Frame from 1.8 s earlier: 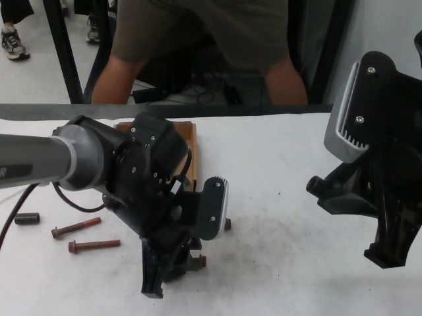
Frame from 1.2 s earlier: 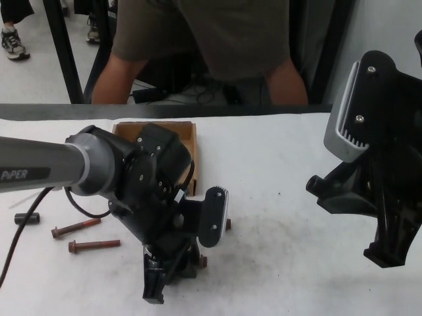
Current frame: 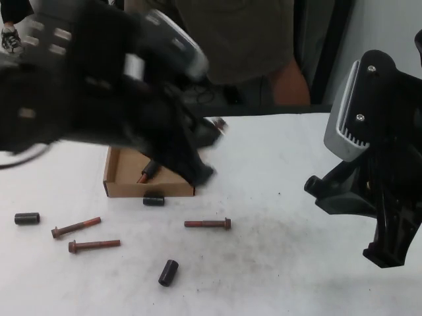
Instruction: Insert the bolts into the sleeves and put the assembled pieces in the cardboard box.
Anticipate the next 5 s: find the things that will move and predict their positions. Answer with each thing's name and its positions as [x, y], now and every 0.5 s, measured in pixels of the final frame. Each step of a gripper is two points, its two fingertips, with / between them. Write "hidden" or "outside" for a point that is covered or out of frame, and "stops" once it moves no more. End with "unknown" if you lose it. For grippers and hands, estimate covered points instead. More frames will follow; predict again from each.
rusty flanged bolt: [204, 140] [152, 120] [133, 114] [131, 117] [131, 119] [131, 119] [137, 132] [145, 149] [153, 173] [173, 171] [153, 150]
black cylindrical sleeve: [322, 191] [261, 204] [209, 202] [161, 192] [148, 176] [147, 166] [148, 163] [150, 163] [150, 167] [169, 163] hidden
left gripper: [215, 137]/[211, 128] [160, 109]/[157, 100] [140, 101]/[137, 92] [137, 104]/[133, 94] [137, 106]/[133, 97] [137, 106]/[133, 96] [144, 118]/[140, 108] [154, 134]/[149, 123] [151, 122]/[143, 107] [100, 103]/[93, 90] outside
right gripper: [317, 201]/[325, 181] [256, 214]/[266, 194] [203, 212]/[214, 192] [154, 203]/[166, 183] [140, 187]/[153, 167] [137, 177]/[151, 158] [138, 174]/[152, 156] [140, 172]/[153, 154] [142, 178]/[155, 159] [165, 173]/[177, 158] [145, 148]/[157, 140]

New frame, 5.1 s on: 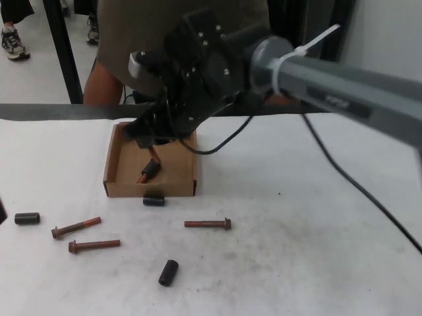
rusty flanged bolt: [149, 146] [173, 149] [175, 165] [175, 165] [175, 165] [175, 165] [175, 165] [175, 165] hidden hidden hidden
black cylindrical sleeve: hidden [171, 145] [173, 162] [172, 161] [172, 161] [172, 161] [172, 161] [172, 161] hidden hidden hidden
right gripper: [141, 143]/[153, 136] [167, 148]/[177, 141] [167, 164]/[183, 154] [203, 158]/[220, 146] [239, 153]/[256, 139] [336, 253]/[355, 221] [295, 233]/[320, 200] [174, 253]/[212, 254] [153, 259]/[200, 265] [156, 264]/[199, 270] [158, 269]/[196, 275]

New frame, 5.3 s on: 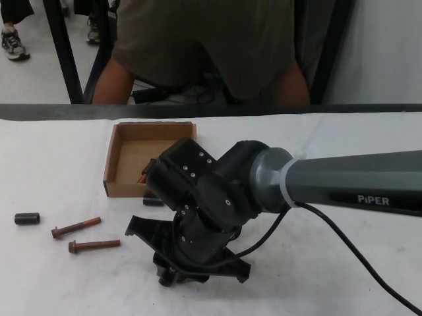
black cylindrical sleeve: [168, 273] [167, 273] [163, 275] [172, 268] [227, 272] hidden hidden hidden hidden hidden hidden
left gripper: outside outside outside outside [45, 218]/[32, 205] [109, 213]/[92, 195] [185, 213]/[178, 191] [208, 220]/[207, 198] [220, 235]/[220, 212] [222, 237]/[222, 216] [217, 235]/[218, 220]
right gripper: [160, 273]/[192, 279] [159, 270]/[183, 276] [154, 271]/[173, 276] [162, 264]/[181, 266] [218, 270]/[235, 266] [295, 282]/[305, 267] [334, 294]/[339, 281] [340, 296]/[345, 284] stops

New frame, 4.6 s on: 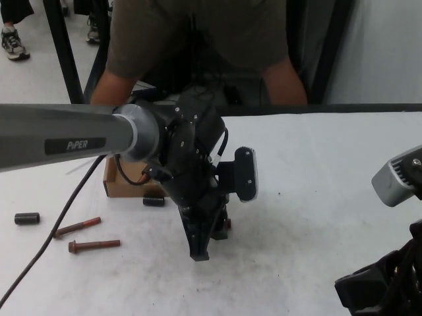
black cylindrical sleeve: hidden hidden hidden [344, 301] [230, 288] [145, 269] [132, 247] [130, 235] [125, 227] [120, 222] [124, 221]
rusty flanged bolt: [208, 224] [208, 224] [208, 232] [199, 186] [144, 146] [117, 159] [111, 156] [111, 154] [114, 152] [117, 150] [117, 151]
left gripper: [222, 236]/[222, 216] [216, 234]/[217, 221] [218, 236]/[219, 228] [213, 181]/[210, 171] [157, 139]/[153, 130] [128, 148]/[125, 138] [123, 143]/[119, 133] [122, 141]/[119, 132] [125, 139]/[121, 129] [128, 137]/[125, 127] [129, 138]/[125, 128]
right gripper: [340, 296]/[344, 284] [340, 296]/[344, 284] [340, 296]/[344, 284] [331, 296]/[336, 282] [217, 283]/[223, 267] [133, 265]/[139, 250] [119, 243]/[126, 227] [117, 231]/[124, 216] [112, 223]/[119, 207] [107, 217]/[114, 202] [112, 218]/[119, 203]

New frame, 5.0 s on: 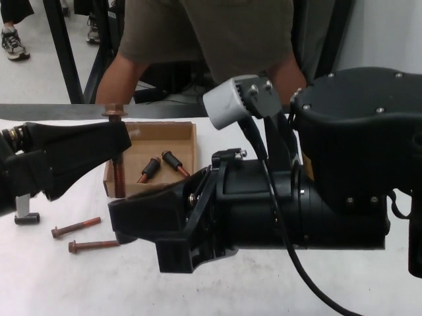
black cylindrical sleeve: [124, 221] [124, 208] [127, 197] [129, 215] [131, 251] hidden hidden hidden hidden hidden hidden
rusty flanged bolt: [117, 151] [117, 151] [117, 148] [124, 175] [126, 186] [125, 189] [106, 171] [90, 176] [81, 197] [73, 216] [72, 222]
left gripper: [129, 138]/[125, 128] [129, 138]/[125, 128] [126, 135]/[123, 126] [134, 167]/[131, 157] [134, 178]/[132, 168] [134, 182]/[133, 172] [115, 166]/[113, 157] [101, 171]/[98, 162] [92, 193]/[89, 184] [85, 212]/[81, 203] [84, 218]/[80, 209]
right gripper: [112, 218]/[119, 203] [113, 204]/[119, 190] [117, 194]/[123, 179] [119, 211]/[125, 196] [136, 194]/[138, 184] [140, 193]/[141, 184] [166, 245]/[169, 235] outside outside outside outside

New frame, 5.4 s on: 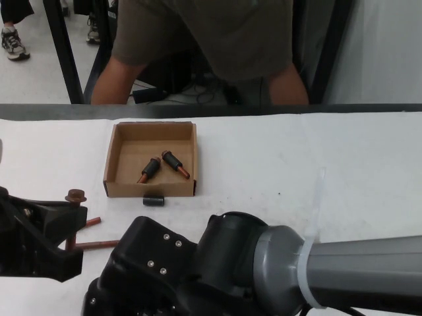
black cylindrical sleeve: hidden hidden hidden hidden [159, 304] [162, 250] [105, 190] [115, 172] [114, 160] [110, 149] [109, 146]
rusty flanged bolt: [72, 223] [71, 222] [70, 222] [69, 221] [90, 194] [96, 127] [97, 126] [93, 122] [89, 115] [83, 108] [80, 107]
left gripper: [84, 219]/[80, 209] [83, 219]/[80, 209] [82, 219]/[79, 209] [82, 219]/[78, 209] [100, 189]/[96, 181] [104, 120]/[100, 111] [105, 118]/[102, 109] [100, 114]/[96, 105] [95, 106]/[90, 97] [88, 99]/[83, 88] [85, 98]/[79, 86]
right gripper: outside outside outside outside [158, 313]/[165, 296] [154, 257]/[166, 239] [93, 200]/[115, 180] [104, 180]/[127, 162] [101, 170]/[124, 152] [96, 159]/[120, 141] [95, 157]/[119, 138]

